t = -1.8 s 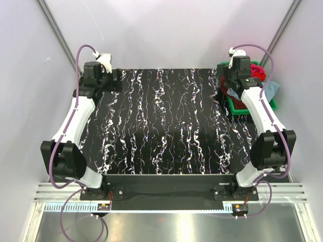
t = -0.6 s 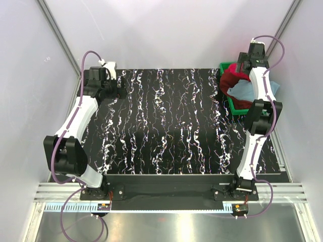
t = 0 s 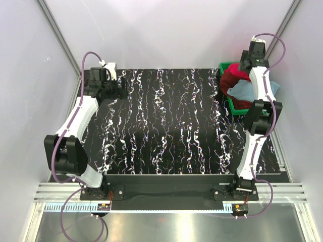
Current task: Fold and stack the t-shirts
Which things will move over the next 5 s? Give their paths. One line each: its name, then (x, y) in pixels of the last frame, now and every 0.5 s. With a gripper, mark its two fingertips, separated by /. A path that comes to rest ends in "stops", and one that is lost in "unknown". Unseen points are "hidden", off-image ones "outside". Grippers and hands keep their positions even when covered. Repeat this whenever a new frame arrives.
pink t-shirt: (247, 71) (247, 71) (247, 71) (241, 67) (237, 63) (249, 71) (255, 79) stops
bright red t-shirt: hidden hidden hidden hidden (239, 75) (242, 74) (247, 71) stops
robot's left gripper: (112, 95)/(128, 95) (112, 95)/(128, 96) (112, 96)/(128, 96) (105, 92)/(122, 91) (99, 91)/(116, 89) (102, 91)/(118, 89) (106, 91)/(122, 91) (108, 92)/(123, 91) (109, 93)/(125, 92) (112, 94)/(127, 93) (113, 94)/(127, 92)
robot's right gripper: (243, 68)/(254, 69) (243, 71)/(251, 72) (248, 71)/(248, 71) (247, 56)/(247, 56) (237, 46)/(237, 46) (275, 60)/(287, 63) (250, 71)/(263, 71) (260, 72)/(268, 71) (266, 70)/(266, 70) (272, 54)/(272, 54) (268, 58)/(276, 58)

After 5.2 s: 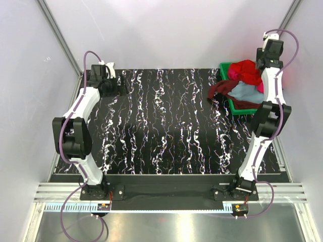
pink t-shirt: (255, 79) (256, 78) (257, 78) (257, 77) (255, 58) (231, 51) (179, 70) (162, 116) (160, 122) stops
bright red t-shirt: (246, 72) (246, 72) (246, 72) (246, 73) (253, 75) (251, 75) stops
robot's left gripper: (113, 95)/(128, 94) (113, 95)/(128, 94) (113, 95)/(128, 94) (113, 95)/(128, 94) (113, 95)/(128, 94) (109, 91)/(124, 89) (89, 88)/(105, 85) (97, 91)/(113, 89) (116, 107)/(130, 107) (119, 108)/(132, 108) (124, 113)/(137, 114)
robot's right gripper: (262, 64)/(273, 63) (261, 69)/(267, 68) (268, 67)/(268, 67) (269, 64)/(269, 64) (276, 30)/(276, 30) (246, 11)/(246, 11) (192, 19)/(192, 19) (188, 86)/(198, 82) (186, 85)/(195, 79) (179, 98)/(186, 95) (179, 101)/(187, 98)

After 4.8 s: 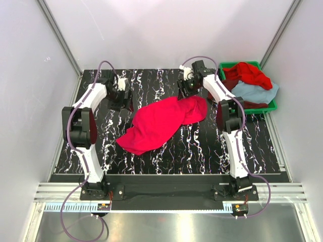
pink t-shirt: (160, 122) (163, 120) (164, 118) (164, 118) (165, 118) (165, 117) (166, 116) (166, 115) (166, 111) (163, 95) (165, 106)
robot's left gripper: (121, 112)/(133, 112) (126, 114)/(138, 115) (130, 116)/(139, 116) (125, 128)/(133, 128) (125, 137)/(131, 136) (129, 133)/(129, 133) (123, 128)/(129, 128) (127, 133)/(132, 133) (133, 133)/(133, 133) (115, 88)/(115, 88) (119, 112)/(119, 112)
robot's right gripper: (178, 100)/(186, 97) (181, 99)/(188, 95) (182, 98)/(189, 95) (182, 98)/(190, 94) (183, 97)/(190, 94) (187, 95)/(189, 95) (185, 96)/(192, 93) (186, 96)/(193, 92) (190, 94)/(190, 94) (192, 76)/(192, 76) (192, 87)/(193, 87)

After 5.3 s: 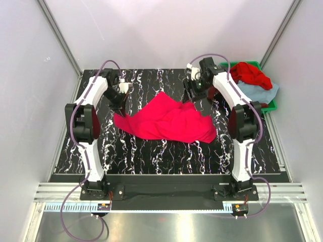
pink t-shirt: (168, 122) (168, 122) (168, 121) (169, 117) (171, 97) (167, 90) (162, 88) (156, 74) (160, 79) (163, 109) (158, 125)
robot's left gripper: (125, 118)/(125, 118) (126, 115)/(126, 115) (127, 115)/(127, 115) (127, 113)/(127, 113) (118, 93)/(118, 93) (111, 102)/(111, 102) (103, 65)/(103, 65) (94, 58)/(94, 58) (76, 75)/(76, 75) (78, 62)/(78, 62) (110, 103)/(110, 103)
robot's right gripper: (184, 103)/(193, 100) (181, 96)/(189, 93) (188, 105)/(190, 104) (189, 96)/(189, 96) (193, 61)/(193, 61) (207, 54)/(207, 54) (206, 56)/(206, 56) (214, 39)/(214, 39) (262, 43)/(262, 43) (256, 38)/(256, 38) (210, 77)/(210, 77)

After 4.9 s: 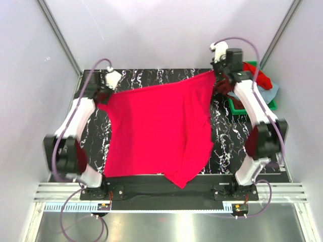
pink t-shirt: (159, 129) (157, 113) (156, 108) (156, 111) (156, 114) (153, 108) (149, 98) (160, 74) (166, 98) (156, 124) (152, 101)
robot's left gripper: (107, 99)/(107, 99) (109, 81)/(109, 81) (109, 78)/(109, 78) (106, 85)/(106, 85) (106, 90)/(106, 90) (104, 86)/(104, 86) (94, 67)/(94, 67) (76, 68)/(76, 68) (74, 72)/(74, 72) (105, 98)/(105, 98) (105, 79)/(105, 79)
robot's right gripper: (216, 71)/(216, 71) (205, 67)/(205, 67) (204, 75)/(204, 75) (205, 69)/(205, 69) (204, 85)/(204, 85) (205, 73)/(205, 73) (210, 57)/(210, 57) (244, 39)/(244, 39) (250, 47)/(250, 47) (217, 71)/(217, 71) (212, 62)/(212, 62)

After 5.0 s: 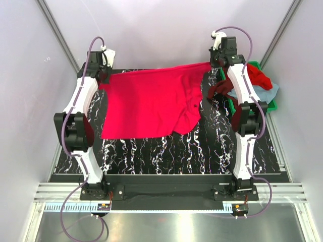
pink t-shirt: (152, 102) (160, 93) (161, 122) (160, 112) (167, 96) (168, 118) (162, 137) (158, 126) (155, 115) (155, 114) (153, 117)
robot's left gripper: (105, 80)/(105, 80) (80, 80)/(80, 80) (68, 97)/(68, 97) (79, 82)/(79, 82) (67, 93)/(67, 93) (60, 94)/(60, 94) (101, 113)/(101, 113) (104, 96)/(104, 96) (104, 83)/(104, 83) (104, 87)/(104, 87) (98, 89)/(98, 89)
robot's right gripper: (212, 62)/(212, 62) (241, 55)/(241, 55) (257, 89)/(257, 89) (248, 55)/(248, 55) (265, 64)/(265, 64) (280, 65)/(280, 65) (229, 78)/(229, 78) (212, 76)/(212, 76) (207, 75)/(207, 75) (204, 77)/(204, 77) (203, 83)/(203, 83)

